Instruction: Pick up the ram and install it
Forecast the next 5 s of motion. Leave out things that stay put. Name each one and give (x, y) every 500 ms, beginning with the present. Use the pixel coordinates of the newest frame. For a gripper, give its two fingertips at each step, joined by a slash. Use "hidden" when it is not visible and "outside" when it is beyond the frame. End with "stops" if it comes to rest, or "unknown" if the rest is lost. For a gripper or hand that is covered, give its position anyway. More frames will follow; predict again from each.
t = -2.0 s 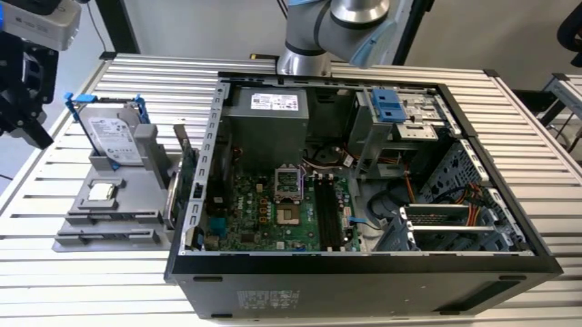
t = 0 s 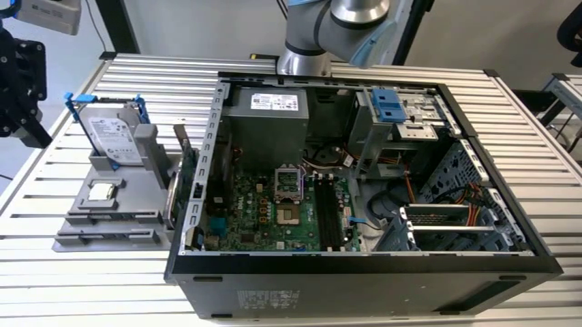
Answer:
gripper: (40, 142)/(40, 142) (39, 142)/(39, 142) (38, 142)/(38, 142) (38, 142)/(38, 142) (38, 142)/(38, 142) (38, 142)/(38, 142) (37, 142)/(37, 142) (44, 108)/(16, 166) (44, 108)/(16, 166) (44, 108)/(16, 166) (49, 109)/(14, 167)

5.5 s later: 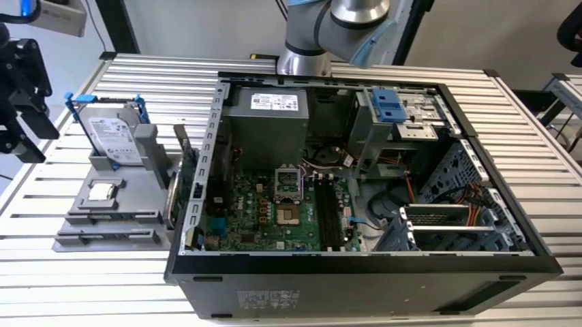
gripper: (52, 113)/(17, 171) (55, 116)/(20, 174) (59, 121)/(26, 179) (62, 125)/(30, 183) (64, 128)/(32, 185) (64, 128)/(32, 185) (65, 131)/(35, 188) (68, 135)/(38, 192) (71, 139)/(42, 195) (74, 144)/(46, 200) (76, 147)/(49, 203)

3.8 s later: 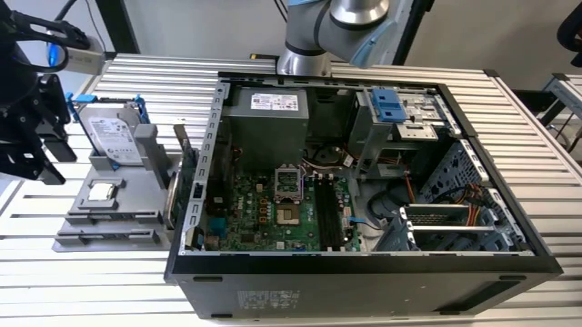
gripper: (70, 137)/(40, 194) (73, 142)/(44, 198) (75, 146)/(48, 202) (78, 149)/(51, 205) (80, 153)/(54, 208) (82, 155)/(56, 210) (83, 157)/(58, 212) (85, 159)/(60, 214) (86, 162)/(63, 216) (88, 164)/(64, 218) (89, 167)/(66, 221)

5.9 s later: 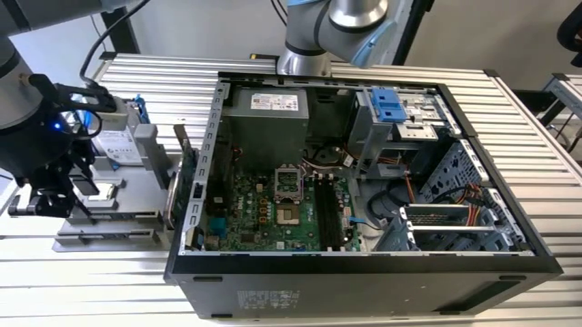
gripper: (93, 174)/(70, 228) (95, 178)/(72, 231) (97, 181)/(74, 235) (99, 185)/(77, 239) (102, 189)/(80, 243) (104, 193)/(82, 247) (105, 197)/(84, 251) (107, 200)/(86, 253) (109, 202)/(88, 255) stops

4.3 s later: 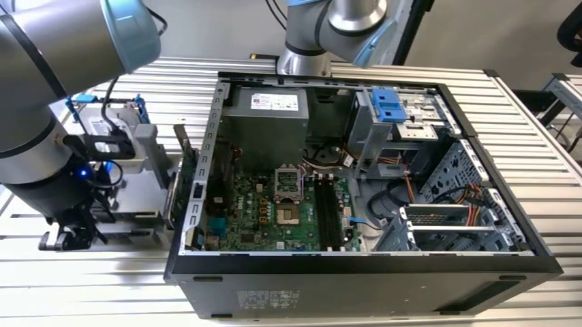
gripper: (110, 204)/(89, 256) (111, 205)/(90, 258) (112, 207)/(91, 259) (113, 208)/(92, 260) (114, 209)/(93, 261) (115, 209)/(94, 261) (115, 209)/(94, 261) (115, 209)/(94, 261) (115, 210)/(94, 261) (115, 210)/(95, 261) (109, 236)/(108, 239)

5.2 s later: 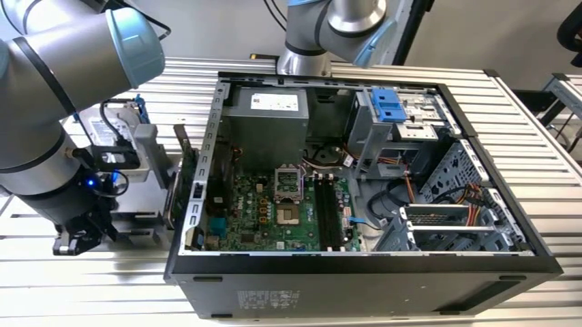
RAM stick: (105, 237) (105, 237) (105, 237) (105, 237) (103, 235) (101, 233) (98, 230) (96, 227) (93, 225) (91, 222) (90, 220)
gripper: (108, 237)/(108, 237) (108, 237)/(108, 237) (108, 237)/(108, 237) (108, 237)/(108, 237) (107, 235)/(107, 235) (105, 233)/(105, 233) (103, 231)/(103, 231) (101, 228)/(101, 228) (99, 226)/(99, 226) stops

